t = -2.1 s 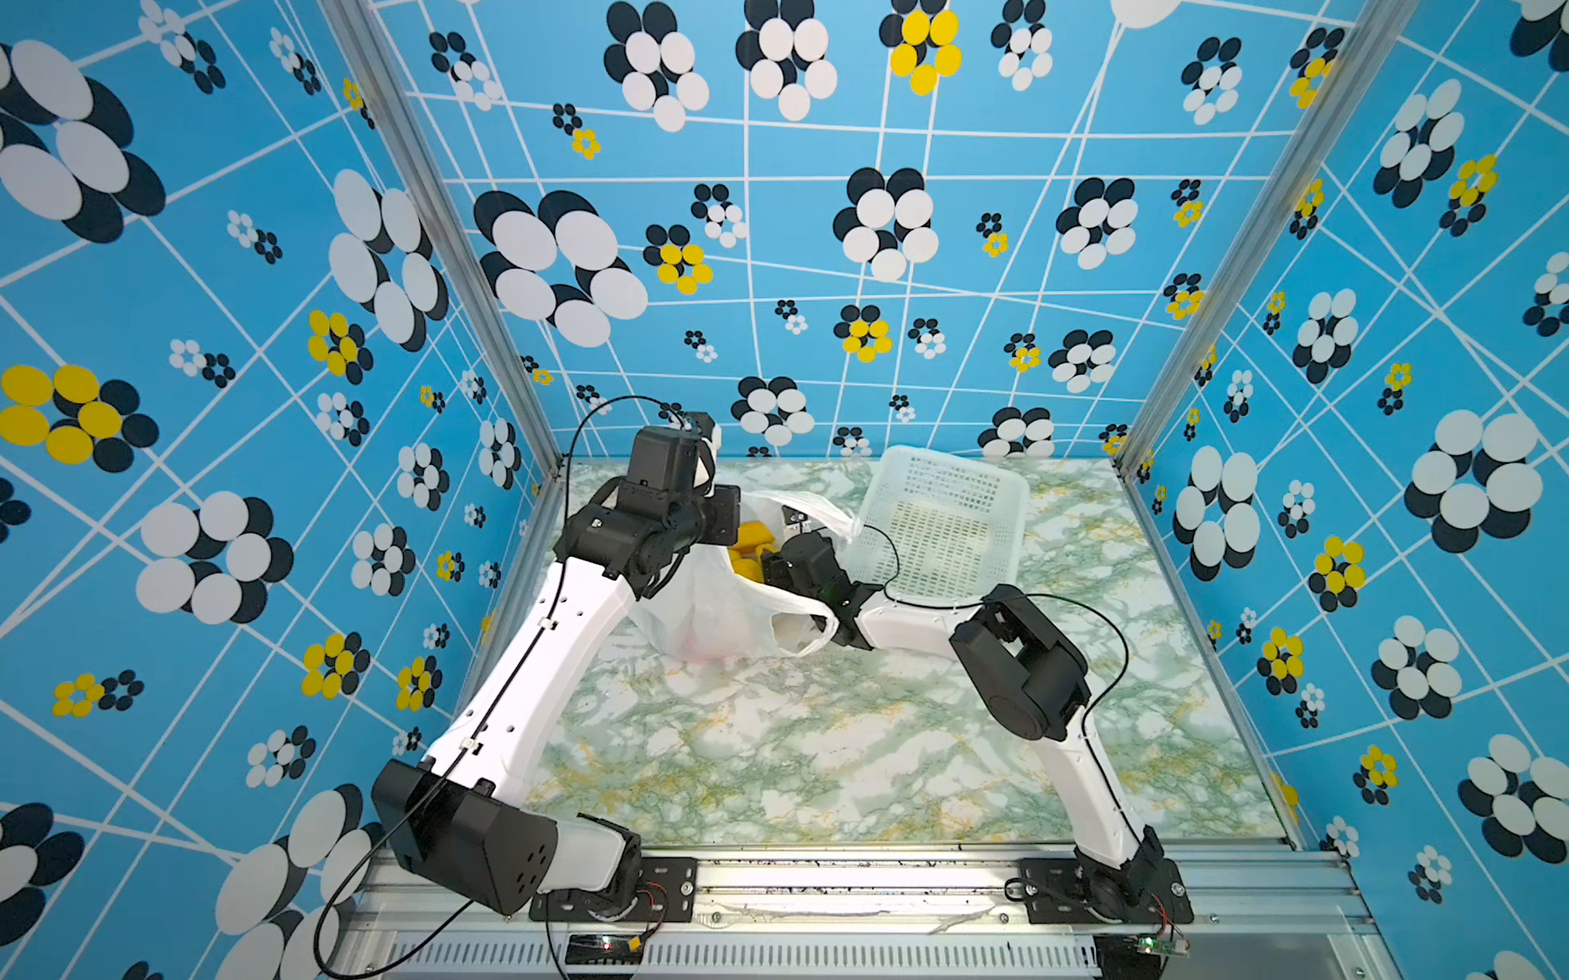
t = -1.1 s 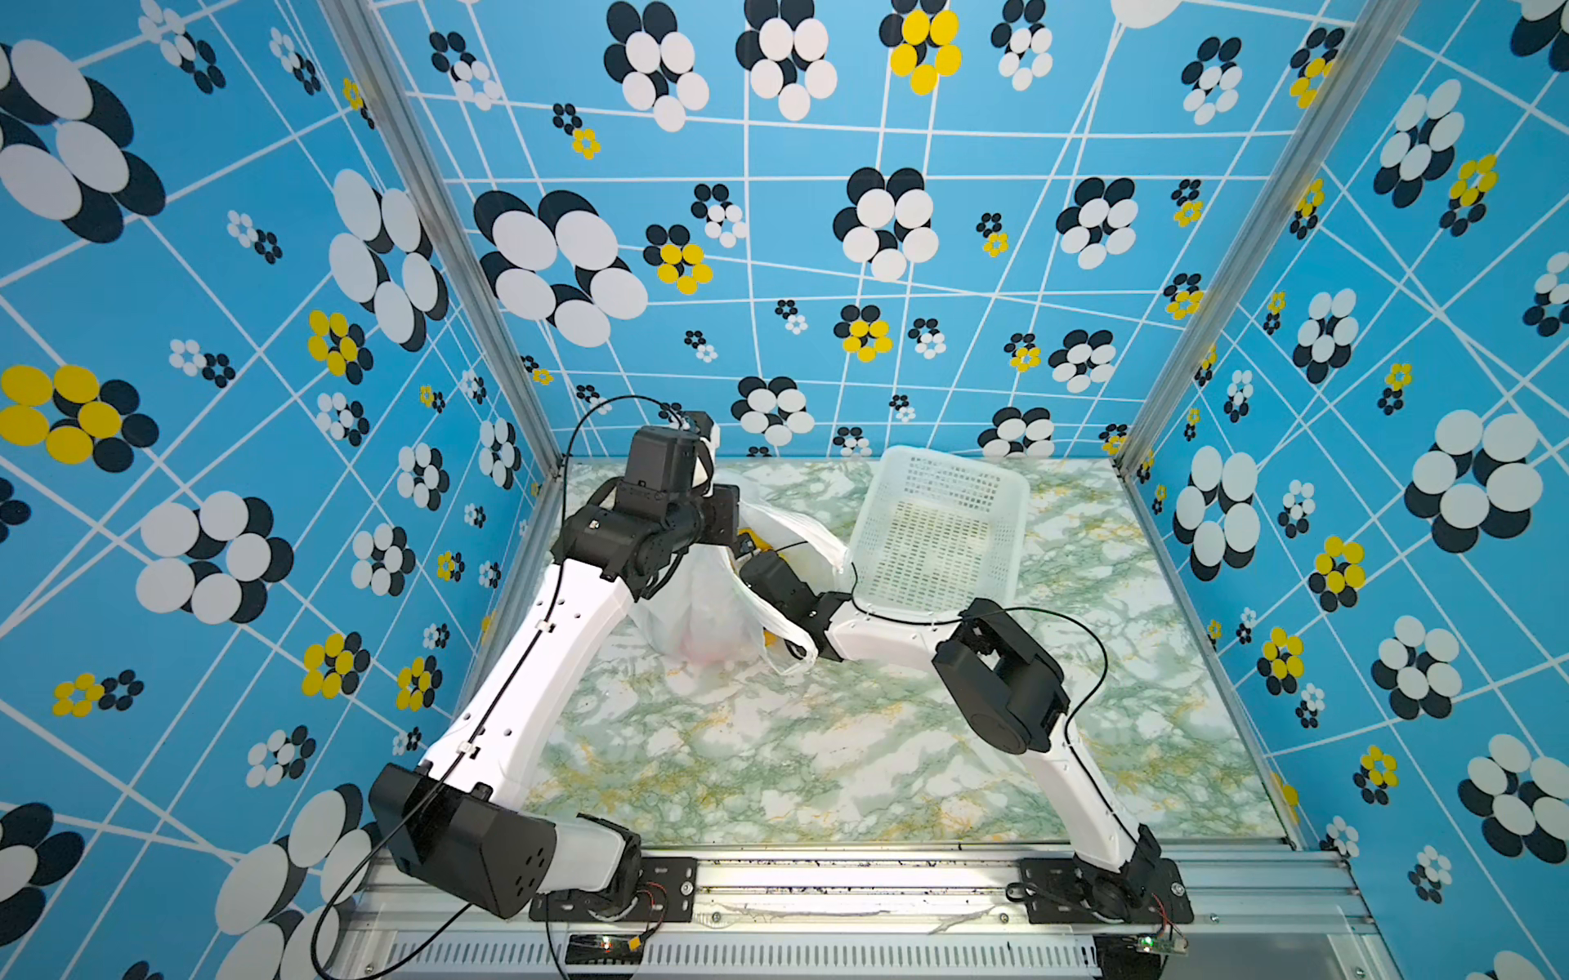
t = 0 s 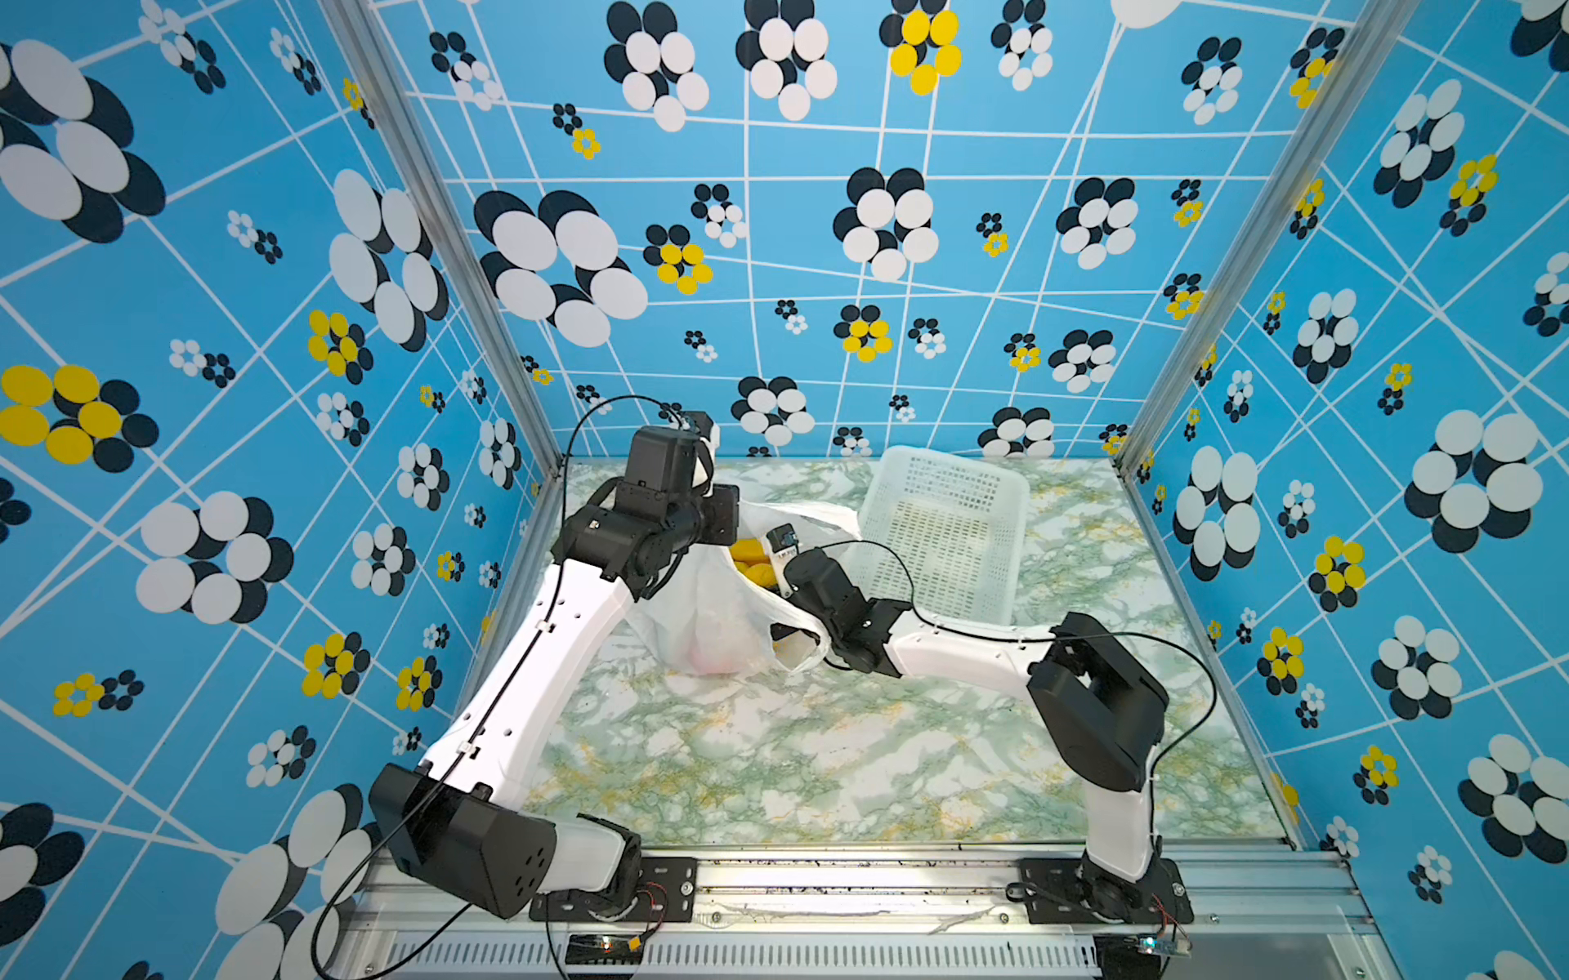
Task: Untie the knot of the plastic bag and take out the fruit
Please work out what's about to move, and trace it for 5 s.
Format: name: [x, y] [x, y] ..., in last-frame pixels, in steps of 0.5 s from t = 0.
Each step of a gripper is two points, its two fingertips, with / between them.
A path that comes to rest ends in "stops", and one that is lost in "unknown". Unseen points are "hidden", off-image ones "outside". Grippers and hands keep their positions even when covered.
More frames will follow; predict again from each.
white plastic bag: [733, 588] [733, 588] [732, 589] [731, 590] [731, 590] [730, 590] [729, 590] [728, 590] [727, 590] [722, 584] [702, 565]
round yellow-orange fruit: hidden [800, 572] [873, 554] [929, 537] [891, 554] [885, 554] hidden hidden [897, 571] stops
robot's left gripper: [726, 499]/[726, 499] [723, 499]/[723, 499] [722, 500]/[722, 500] [722, 500]/[722, 500] [720, 500]/[720, 500] [721, 500]/[721, 500] [721, 500]/[721, 500] [721, 500]/[721, 500] [719, 498]/[719, 498] [719, 498]/[719, 498] [687, 463]/[687, 463]
robot's right gripper: [747, 596]/[776, 584] [786, 592]/[814, 580] [873, 561]/[904, 552] [916, 528]/[945, 531] [881, 549]/[907, 553] [872, 562]/[910, 569] [880, 546]/[911, 545] [821, 604]/[834, 586] [784, 672]/[799, 628] [771, 629]/[778, 618] [697, 643]/[717, 614]

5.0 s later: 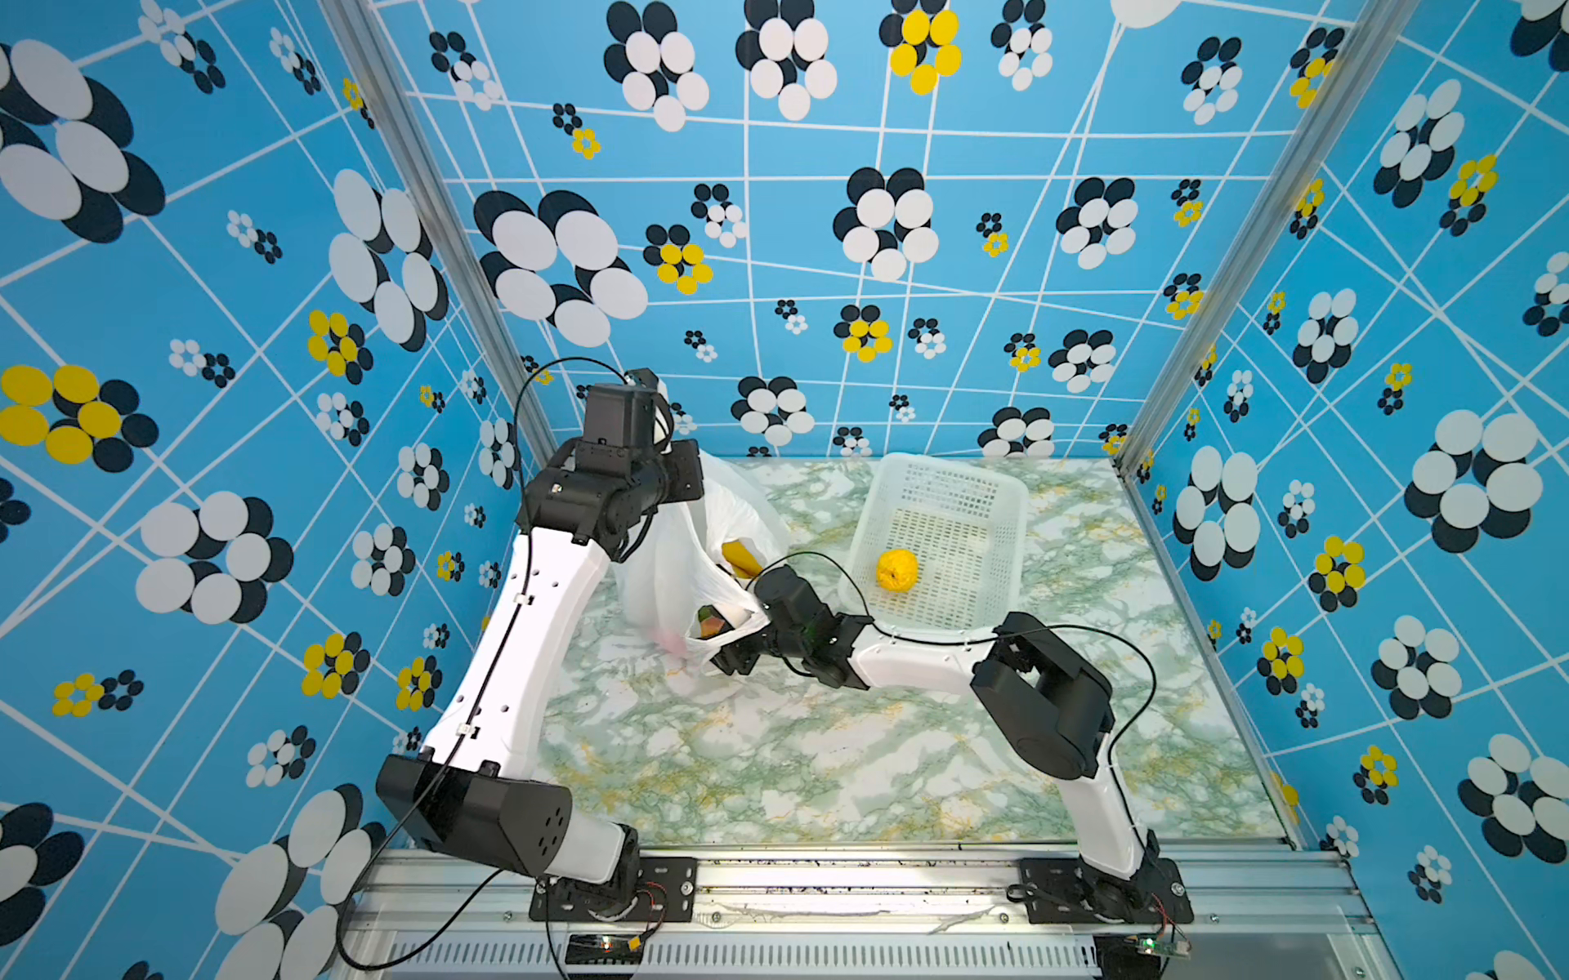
white plastic bag: [701, 563] [722, 548] [739, 566] [743, 566] [743, 567] [743, 571] stops
yellow-red peach: [711, 627] [696, 595] hidden hidden hidden hidden hidden hidden [812, 604] [910, 566] hidden
yellow mango: [740, 559] [740, 537] hidden [758, 551] [758, 549] [758, 549] hidden hidden [770, 571] stops
green fruit: [709, 612] hidden [715, 574] [713, 569] [713, 571] [715, 572] [723, 580] [738, 589] stops
robot's left gripper: [688, 460]/[688, 460] [723, 472]/[723, 472] [703, 503]/[703, 503] stops
robot's right gripper: [690, 643]/[712, 613] [700, 601]/[744, 573] [721, 615]/[759, 593] [715, 616]/[762, 589] [712, 613]/[752, 590] [715, 612]/[754, 589] [733, 621]/[759, 603] [727, 628]/[752, 607] [787, 610]/[815, 588] [902, 552]/[936, 547] [908, 539]/[939, 539]

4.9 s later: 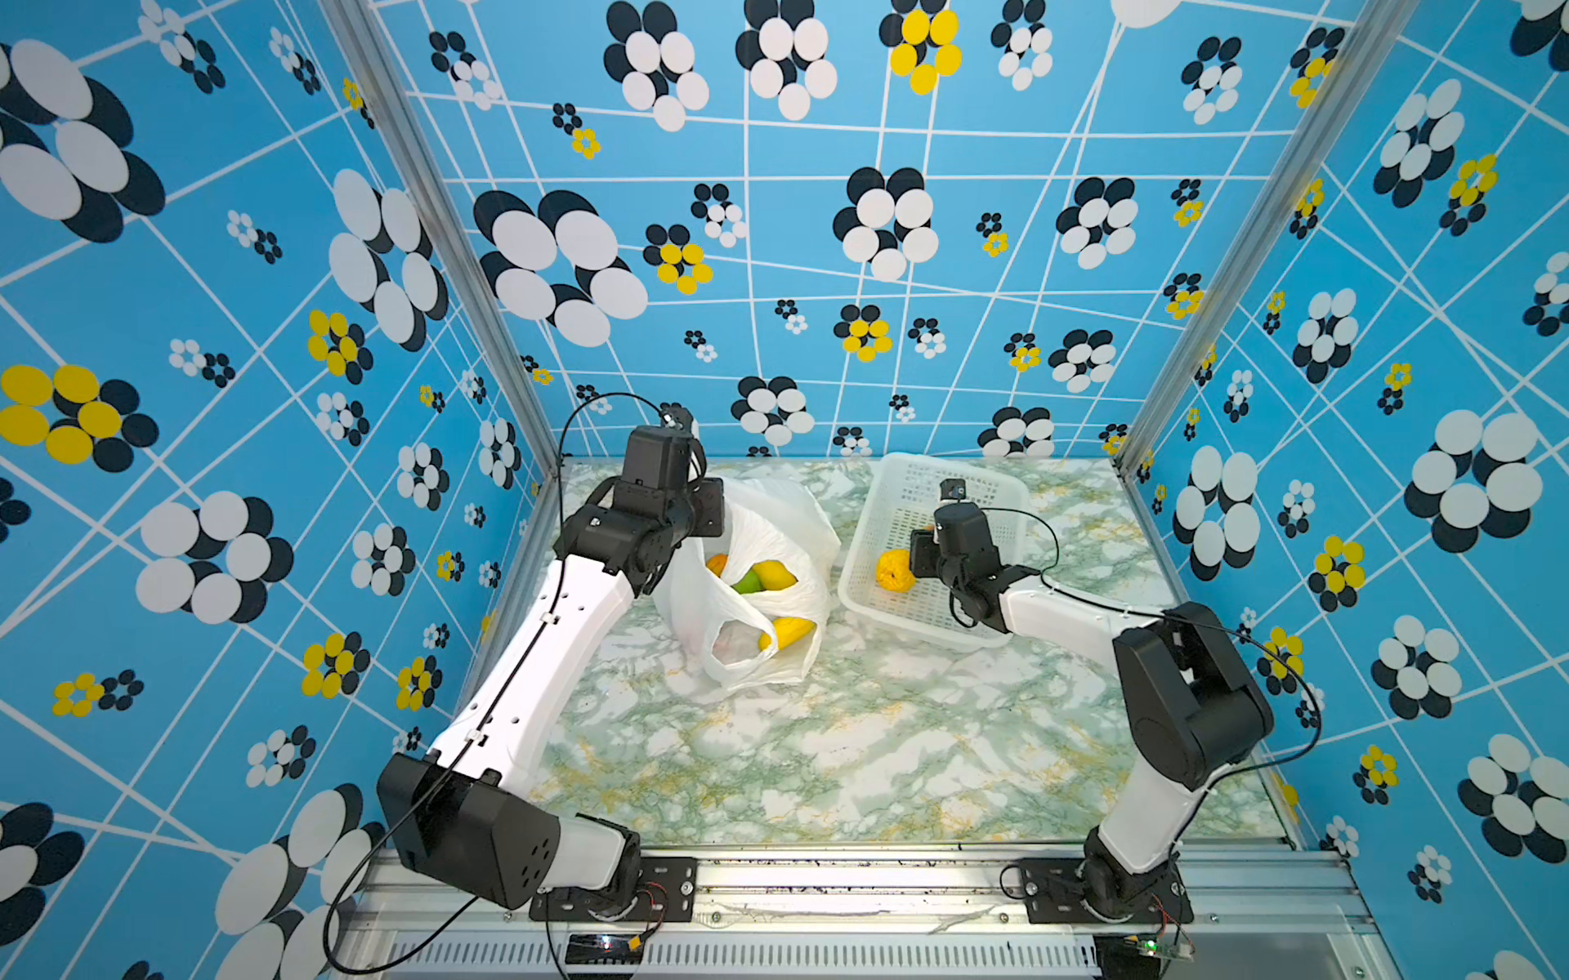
robot's right gripper: [913, 537]/[945, 537] [905, 553]/[935, 552] [899, 558]/[941, 557] [898, 553]/[928, 549] [784, 648]/[795, 620] [727, 669]/[739, 640] [695, 636]/[727, 603] [706, 637]/[731, 618] [725, 623]/[749, 606] [684, 597]/[716, 575] [673, 604]/[707, 582]

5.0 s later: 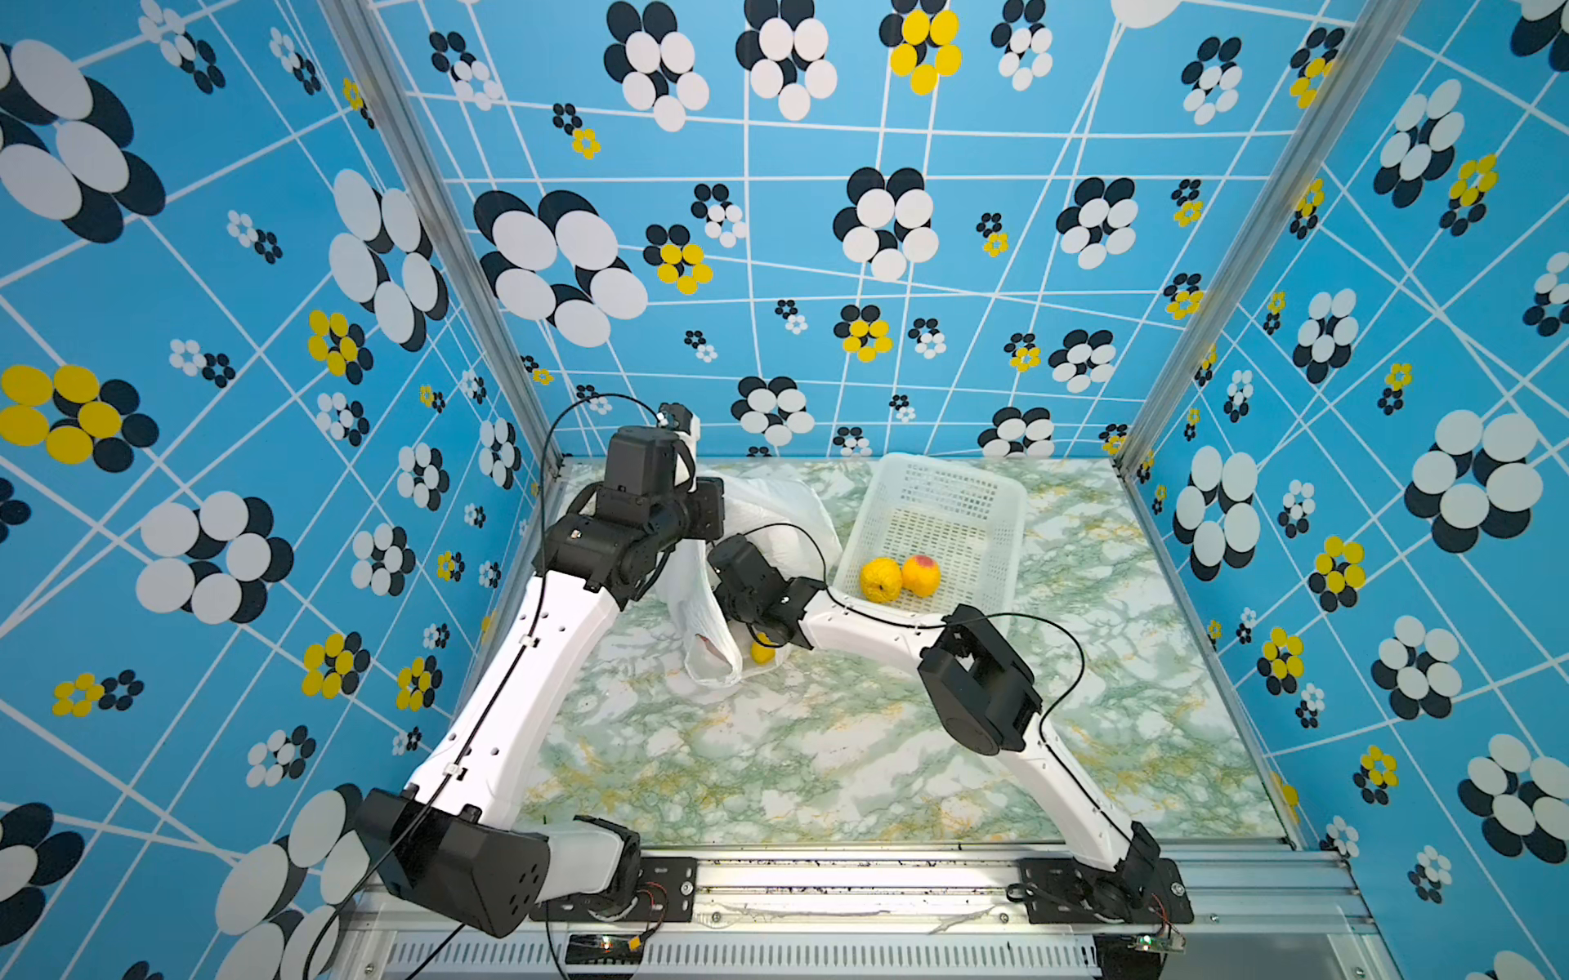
red fruit: hidden hidden hidden hidden hidden [789, 598] [889, 562] [930, 537] [926, 526] [922, 522] hidden
long yellow fruit: [762, 644] [765, 647] hidden hidden [775, 644] hidden [792, 630] stops
robot's right gripper: [673, 604]/[707, 582] [686, 605]/[710, 591] [685, 627]/[721, 605] [697, 631]/[725, 615] [714, 627]/[742, 611] [764, 610]/[793, 594] [871, 554]/[906, 546] [911, 535]/[944, 531] [913, 526]/[944, 522] [902, 518]/[944, 513] [901, 519]/[953, 514]

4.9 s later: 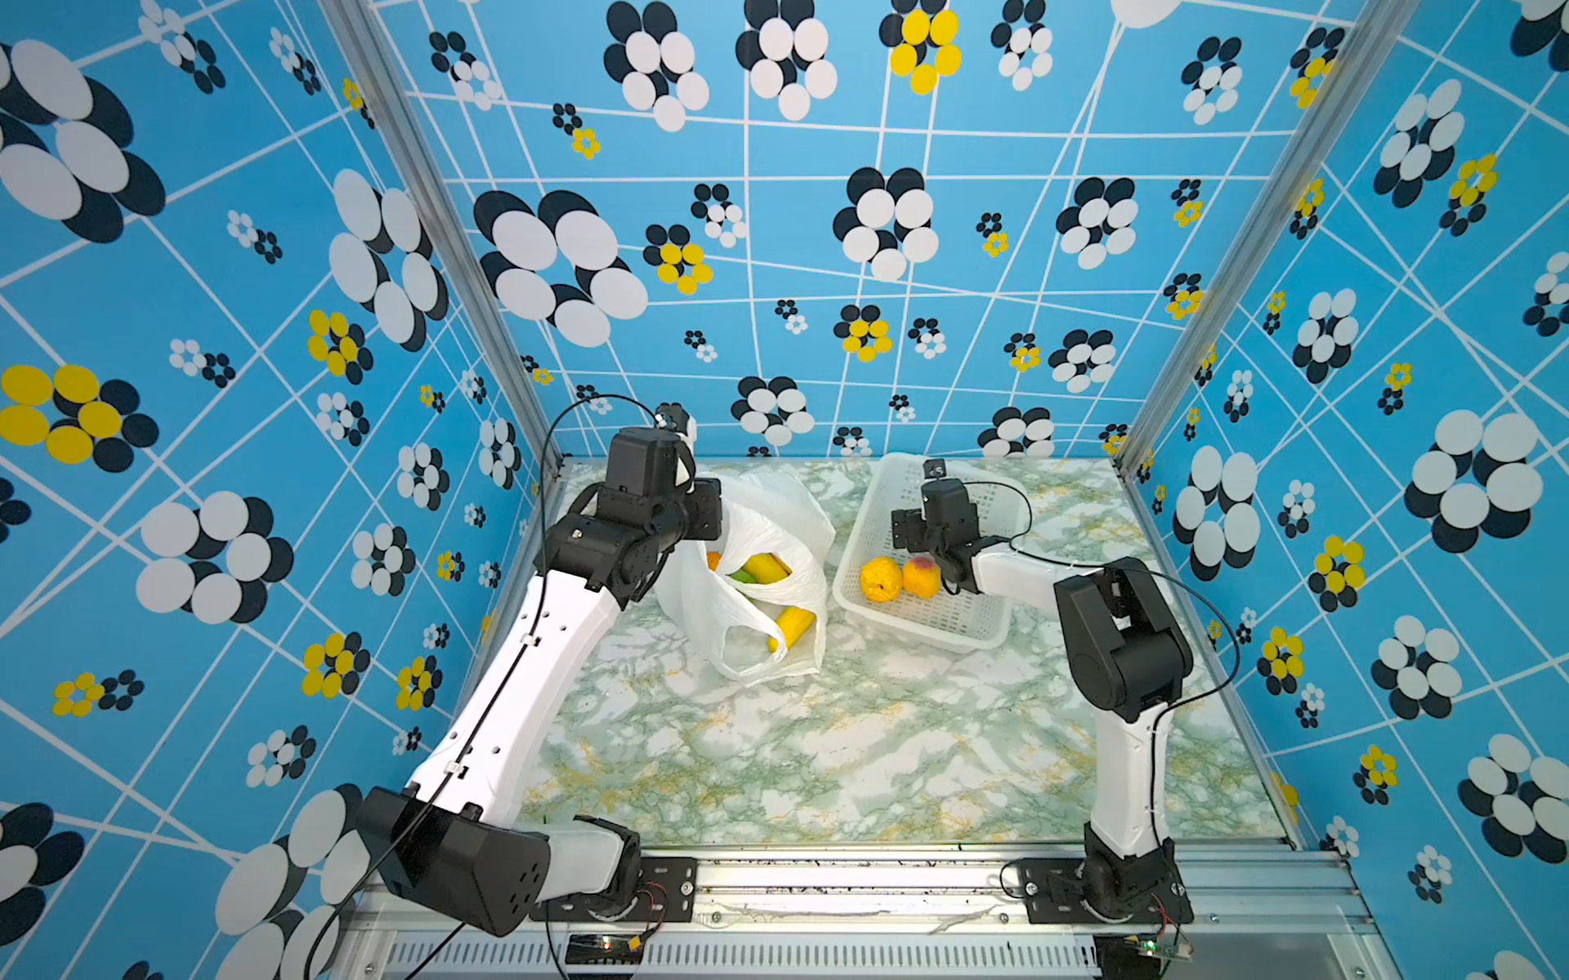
white plastic bag: [745, 578] [745, 578] [745, 578] [742, 574] [723, 588] [704, 604] [699, 605] [716, 607] stops
long yellow fruit: [792, 630] [792, 630] [792, 630] [787, 636] [761, 667] [742, 680] [760, 637] [777, 613] stops
yellow mango: [762, 568] [762, 568] [762, 568] [755, 576] [735, 592] [729, 598] [740, 590] stops
green fruit: [740, 583] [740, 583] [740, 583] [737, 586] [725, 634] [713, 662] hidden hidden [753, 622] stops
robot's left gripper: [706, 490]/[706, 490] [706, 490]/[706, 490] [706, 490]/[706, 490] [704, 490]/[704, 490] [721, 489]/[721, 489] [696, 491]/[696, 491] [696, 490]/[696, 490] [715, 493]/[715, 493] [747, 515]/[747, 515] stops
robot's right gripper: [900, 517]/[952, 512] [915, 530]/[969, 529] [899, 520]/[939, 517] [829, 602]/[853, 598] [765, 653]/[780, 649] [754, 659]/[802, 643] [778, 579]/[785, 579] [780, 543]/[819, 542] [819, 582]/[846, 579] [790, 606]/[808, 601] [774, 611]/[802, 599]

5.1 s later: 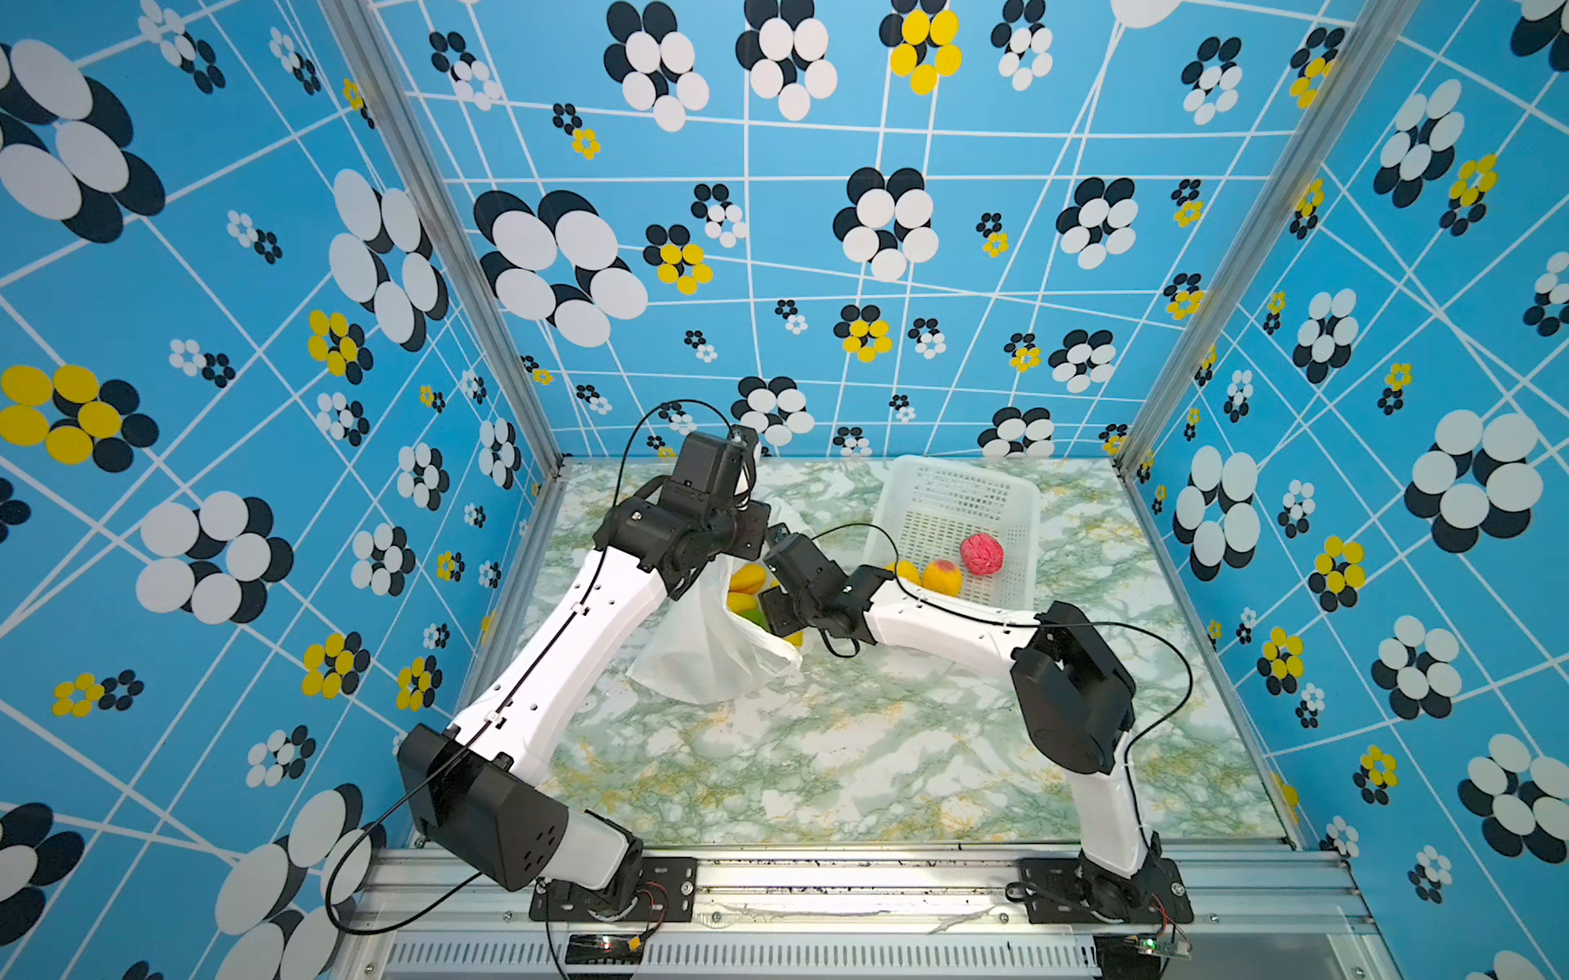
long yellow fruit: [784, 615] [789, 622] [789, 622] [797, 583] [883, 544] [937, 576] [968, 600] stops
robot's right gripper: [765, 607]/[798, 593] [774, 623]/[812, 608] [782, 617]/[799, 610] [792, 595]/[808, 589] [873, 560]/[891, 557] [973, 567]/[988, 573] [960, 592]/[976, 600] [945, 578]/[979, 592] [857, 579]/[882, 574] [769, 617]/[805, 605] [744, 624]/[787, 606]

